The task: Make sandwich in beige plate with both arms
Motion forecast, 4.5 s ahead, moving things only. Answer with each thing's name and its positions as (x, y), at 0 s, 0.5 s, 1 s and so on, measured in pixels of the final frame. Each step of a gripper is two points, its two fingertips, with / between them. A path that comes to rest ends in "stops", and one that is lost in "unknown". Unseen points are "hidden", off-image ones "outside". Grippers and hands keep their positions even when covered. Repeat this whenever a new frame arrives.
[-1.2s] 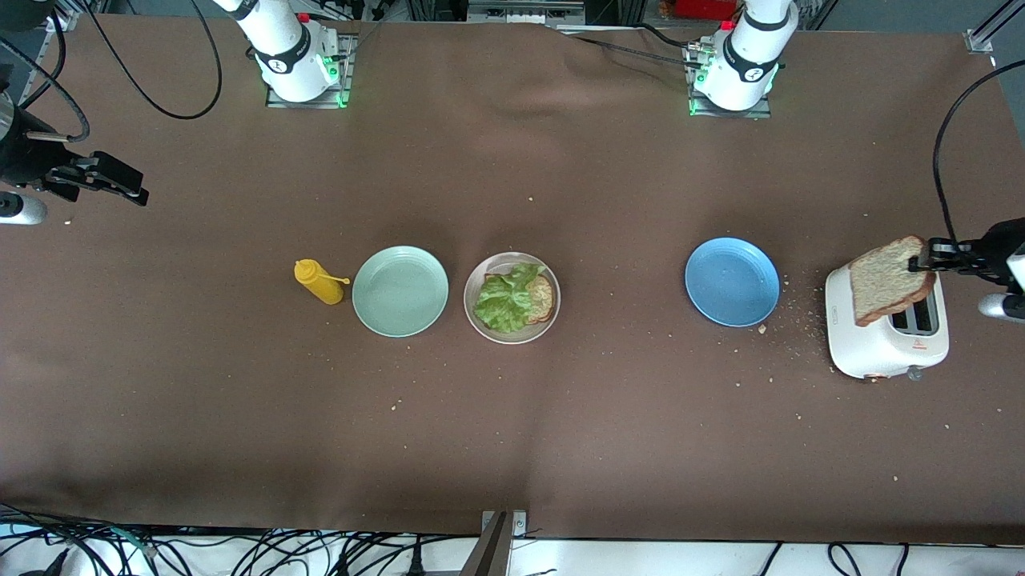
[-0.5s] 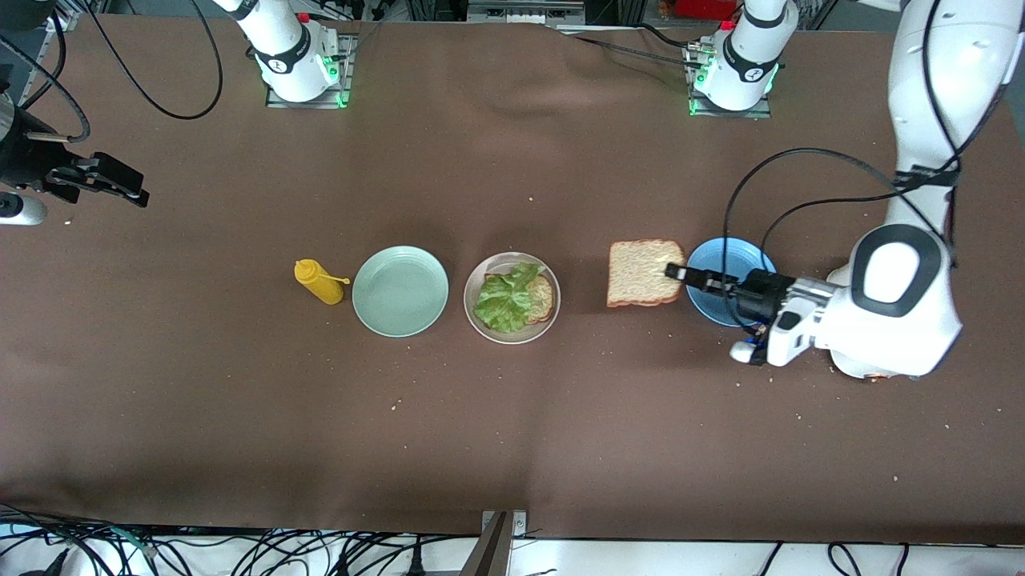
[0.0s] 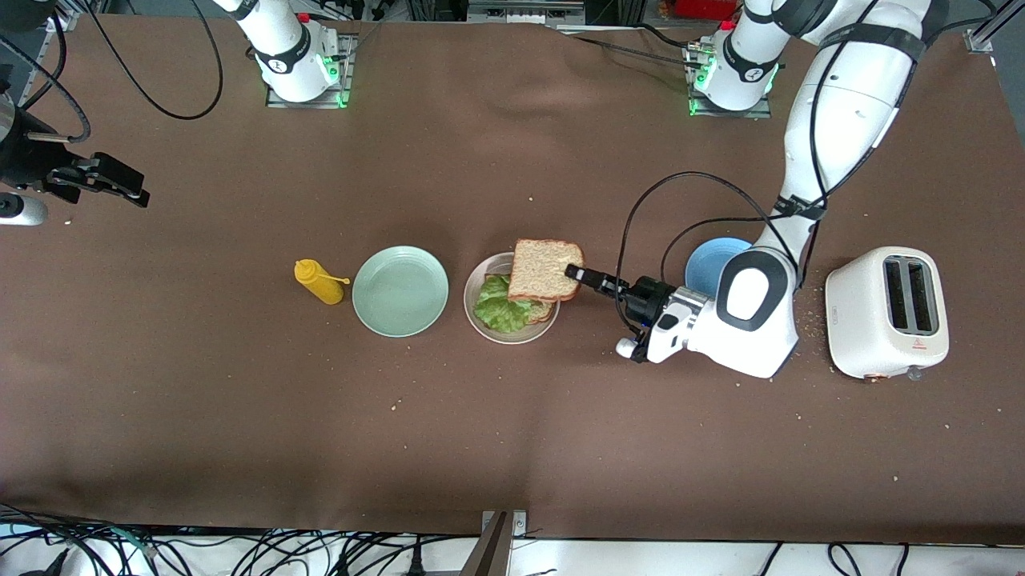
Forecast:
slice of bread: (546, 270) (517, 280) (505, 288) (514, 294) stops
robot's left gripper: (566, 268)/(568, 269) (518, 279)/(519, 280) (521, 282)/(525, 284) (555, 302)/(574, 309) (625, 333)/(656, 330) (757, 325)/(797, 320) (834, 300)/(886, 295) (856, 238)/(915, 234) (870, 212)/(934, 210) (874, 215)/(938, 212)

